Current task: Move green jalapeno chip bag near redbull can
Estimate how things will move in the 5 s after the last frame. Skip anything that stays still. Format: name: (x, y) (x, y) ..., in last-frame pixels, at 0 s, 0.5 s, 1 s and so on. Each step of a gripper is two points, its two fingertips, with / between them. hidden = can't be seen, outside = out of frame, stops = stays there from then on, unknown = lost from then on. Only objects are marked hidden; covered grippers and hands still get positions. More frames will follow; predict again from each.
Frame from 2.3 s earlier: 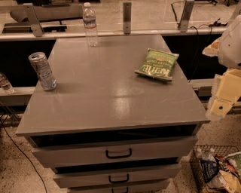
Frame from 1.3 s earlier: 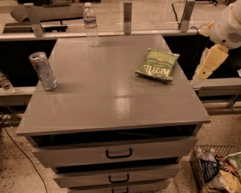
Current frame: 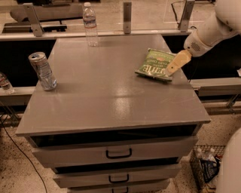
robot gripper with yellow fingers: (166, 74)/(181, 54) (160, 73)/(172, 55) (155, 73)/(165, 57) (160, 67)/(164, 61) (160, 62)/(161, 59) (158, 58)/(160, 56) (158, 60)/(160, 57) (153, 66)/(162, 51) (150, 71)/(162, 51) (149, 75)/(160, 54) (148, 74)/(157, 60)

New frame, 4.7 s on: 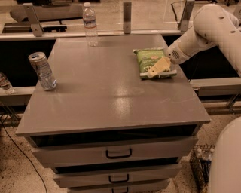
green jalapeno chip bag: (154, 63) (154, 62) (154, 60) (152, 54) (150, 47) (127, 54) (99, 61) (86, 62) (77, 65) (72, 67) (72, 69)
robot gripper with yellow fingers: (148, 76)/(160, 55) (149, 72)/(156, 60) (150, 66)/(153, 61) (148, 59)/(151, 55) (146, 52)/(149, 48) (126, 60)/(128, 56) (98, 66)/(101, 61) (86, 68)/(88, 63) (78, 70)/(80, 66) (73, 73)/(76, 68) (72, 75)/(75, 63)

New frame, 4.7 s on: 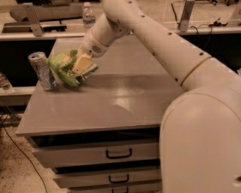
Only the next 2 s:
green jalapeno chip bag: (71, 68) (72, 70) (73, 72) stops
robot gripper with yellow fingers: (72, 73)/(75, 68) (72, 77)/(75, 60) (78, 78)/(81, 52) (91, 73)/(97, 41) (113, 59)/(127, 24)

